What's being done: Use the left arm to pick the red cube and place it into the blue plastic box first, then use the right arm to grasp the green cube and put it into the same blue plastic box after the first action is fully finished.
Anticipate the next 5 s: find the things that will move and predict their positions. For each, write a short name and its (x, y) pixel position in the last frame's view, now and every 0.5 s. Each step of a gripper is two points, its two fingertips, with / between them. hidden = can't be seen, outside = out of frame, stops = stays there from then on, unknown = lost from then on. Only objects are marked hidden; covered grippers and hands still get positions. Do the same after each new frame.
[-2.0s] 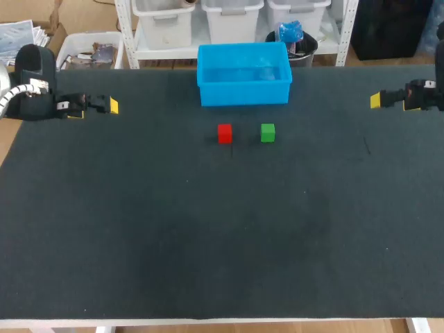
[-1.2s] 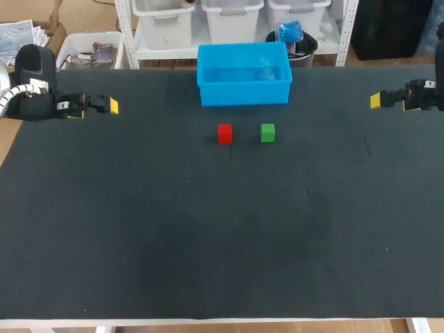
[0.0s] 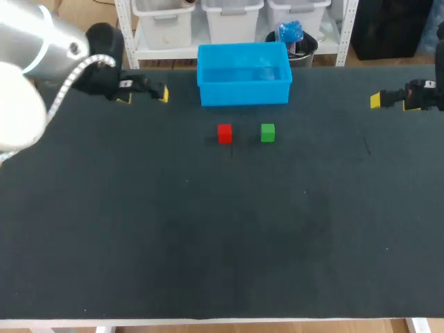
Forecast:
red cube: (225, 134) (225, 134) (225, 134) (225, 134) (225, 134) (225, 134) (225, 134) (225, 134) (225, 134) (221, 125) (216, 109)
robot's left gripper: (128, 99)/(163, 99) (134, 97)/(168, 96) (153, 102)/(191, 103) (182, 97)/(222, 99) (195, 103)/(234, 104) (201, 114)/(239, 114) (202, 128)/(239, 126) (202, 133)/(239, 131) (204, 137)/(241, 134) (214, 139)/(229, 137) (216, 129)/(229, 128)

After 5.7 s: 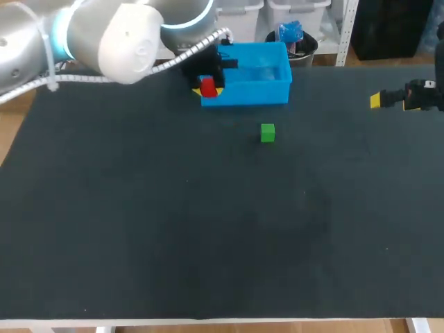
red cube: (208, 87) (197, 74) (191, 66) (204, 60) (219, 53) (224, 56) (229, 68) (233, 85) hidden hidden hidden
robot's left gripper: (201, 92)/(215, 92) (191, 70)/(203, 72) (185, 66)/(196, 70) (197, 60)/(207, 64) (213, 53)/(223, 56) (219, 55)/(228, 58) (224, 65)/(233, 67) (219, 65)/(238, 71) (217, 50)/(243, 59) (207, 48)/(234, 58) (179, 69)/(208, 81)

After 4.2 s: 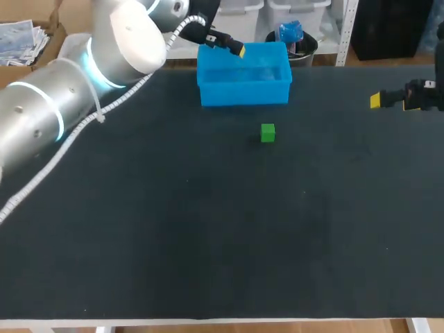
robot's left gripper: (214, 45)/(241, 54) (199, 55)/(226, 66) (163, 80)/(192, 92) (128, 106)/(158, 119) (122, 109)/(149, 125) stops
robot's right gripper: (372, 103)/(403, 105) (372, 103)/(403, 105) (372, 103)/(403, 105) (372, 103)/(403, 105) (372, 103)/(403, 105) (354, 95)/(387, 94) (318, 88)/(353, 89) (313, 95)/(351, 96) (278, 106)/(318, 104) (273, 105)/(314, 101) (254, 116)/(295, 113)

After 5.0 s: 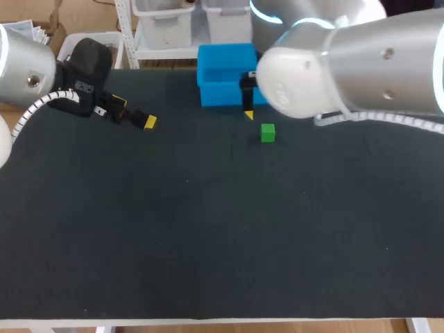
green cube: (268, 133) (268, 133) (268, 133) (268, 133) (269, 133) (269, 121) (269, 101) (269, 81) (269, 66) (268, 59) (264, 55)
robot's right gripper: (254, 116)/(295, 113) (250, 117)/(289, 114) (252, 126)/(290, 124) (251, 130)/(288, 130) (256, 132)/(282, 132) (262, 128)/(274, 127) (268, 91)/(282, 91) (263, 72)/(277, 71) (262, 68)/(276, 67) (264, 60)/(276, 60) (255, 53)/(267, 52)

